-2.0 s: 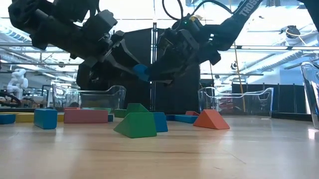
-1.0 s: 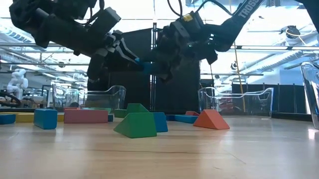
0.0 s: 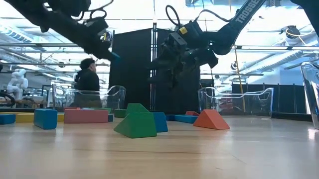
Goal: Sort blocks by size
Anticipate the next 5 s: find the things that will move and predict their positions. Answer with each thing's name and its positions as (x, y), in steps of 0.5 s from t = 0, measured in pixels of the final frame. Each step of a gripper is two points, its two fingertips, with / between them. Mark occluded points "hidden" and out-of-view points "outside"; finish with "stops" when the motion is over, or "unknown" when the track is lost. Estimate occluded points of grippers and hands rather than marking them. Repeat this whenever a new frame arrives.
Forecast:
blue cylinder block: (114, 57) hidden (87, 88) (80, 98) (74, 106) stops
robot's left gripper: (112, 58)/(115, 59) (91, 82)/(95, 82) (85, 86)/(90, 85) (84, 85)/(92, 84) (109, 70)/(114, 68) (115, 68)/(118, 64) (112, 68)/(115, 64) (116, 71)/(119, 67) stops
robot's right gripper: (146, 67)/(146, 79) (146, 67)/(146, 79) (146, 67)/(146, 80) (147, 70)/(148, 82) (181, 77)/(182, 85) (201, 84)/(200, 89) (204, 94)/(209, 96) (207, 111)/(214, 110) (210, 123)/(218, 121) (212, 124)/(217, 123) (213, 125)/(217, 123)

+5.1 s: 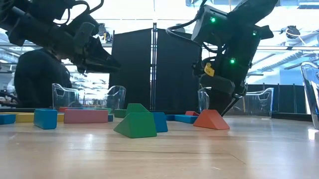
blue triangular block: hidden (222, 115) (225, 96) (228, 77) (228, 79) (225, 84) (222, 92) (224, 103) (225, 113) stops
robot's left gripper: (118, 70)/(121, 65) (113, 78)/(116, 76) (113, 79)/(116, 76) (113, 79)/(116, 76) (113, 78)/(116, 76) (115, 74)/(118, 71) (115, 77)/(117, 75) (114, 78)/(117, 75) (114, 78)/(117, 75) (114, 78)/(117, 75) (118, 76)/(119, 73)
robot's right gripper: (213, 125)/(217, 123) (222, 116)/(225, 115) (232, 89)/(235, 88) (231, 79)/(234, 78) (230, 82)/(234, 81) (223, 86)/(228, 86) (220, 96)/(225, 96) (221, 102)/(227, 101) (219, 102)/(225, 101) (216, 87)/(221, 86) (214, 58)/(219, 60)

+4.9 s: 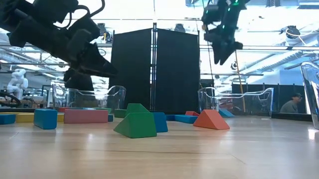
robot's left gripper: (117, 76)/(118, 72) (127, 83)/(127, 80) (127, 97)/(132, 90) (133, 113)/(145, 109) (133, 115)/(141, 113) (134, 113)/(141, 112) (138, 97)/(144, 94) (132, 106)/(139, 103) (134, 108)/(142, 106) (135, 107)/(141, 106) (119, 107)/(122, 108)
robot's right gripper: (216, 64)/(221, 64) (208, 48)/(211, 51) (210, 45)/(213, 47) (212, 43)/(215, 45) (213, 43)/(216, 44) (211, 53)/(215, 52) (206, 80)/(209, 79) (197, 71)/(200, 72) (189, 62)/(193, 65) (186, 65)/(190, 68) (188, 69)/(192, 72)

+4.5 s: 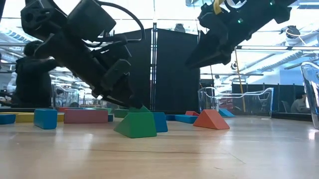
green triangular block: (139, 111) (141, 113) (142, 114) (143, 115) (143, 115) (143, 115) hidden hidden (156, 88) (155, 86) (156, 82)
robot's left gripper: (135, 107)/(141, 106) (119, 107)/(122, 108) (97, 92)/(100, 93) (123, 104)/(125, 105) (141, 108)/(146, 104) (149, 121)/(160, 118) (146, 123)/(151, 124) (147, 103)/(148, 104) (158, 90)/(158, 89) (161, 85)/(159, 85) (165, 79)/(164, 77)
robot's right gripper: (186, 65)/(190, 68) (188, 69)/(192, 72) (188, 69)/(192, 72) (187, 68)/(191, 71) (188, 70)/(192, 73) (189, 70)/(192, 73) (190, 71)/(193, 74) (189, 68)/(191, 71) (177, 80)/(178, 83) (169, 83)/(170, 86) (167, 77)/(167, 81)

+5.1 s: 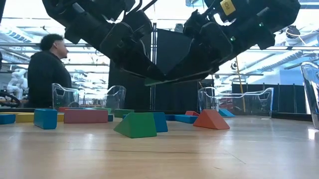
green triangular block: (157, 81) (156, 82) (160, 82) (180, 80) (201, 77) (216, 82) (223, 78) (231, 85) (235, 94) (239, 103) (239, 108)
robot's left gripper: (165, 79)/(164, 77) (165, 80)/(164, 78) (160, 84)/(162, 82) (141, 78)/(143, 75) (131, 88)/(134, 86) (132, 87)/(134, 86) (131, 87)/(134, 85) (132, 85)/(135, 84) stops
robot's right gripper: (167, 78)/(168, 81) (167, 78)/(168, 81) (168, 82)/(169, 85) (181, 75)/(183, 77) (205, 71)/(208, 73) (222, 81)/(226, 83) (225, 71)/(229, 73) (232, 80)/(236, 81) (233, 87)/(237, 87) (242, 98)/(245, 98) (237, 99)/(243, 98)

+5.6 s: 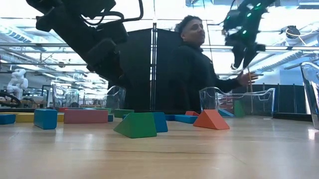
red block: (192, 115) (192, 115) (192, 115) (192, 115) (192, 115) (192, 115) (191, 115) (188, 115) (188, 115) (183, 114) (184, 115)
robot's left gripper: (128, 87)/(132, 88) (131, 83)/(135, 84) (133, 82)/(137, 81) (134, 84)/(138, 83) (144, 97)/(147, 98) (146, 96)/(149, 97) (145, 97)/(148, 97) stops
robot's right gripper: (237, 68)/(244, 68) (240, 61)/(246, 66) (230, 59)/(233, 67) (219, 62)/(221, 72) (212, 90)/(212, 95) (207, 110)/(205, 108) (201, 121)/(197, 117) (196, 116)/(192, 113) (196, 121)/(193, 118) (193, 120)/(191, 119) (197, 119)/(195, 118)

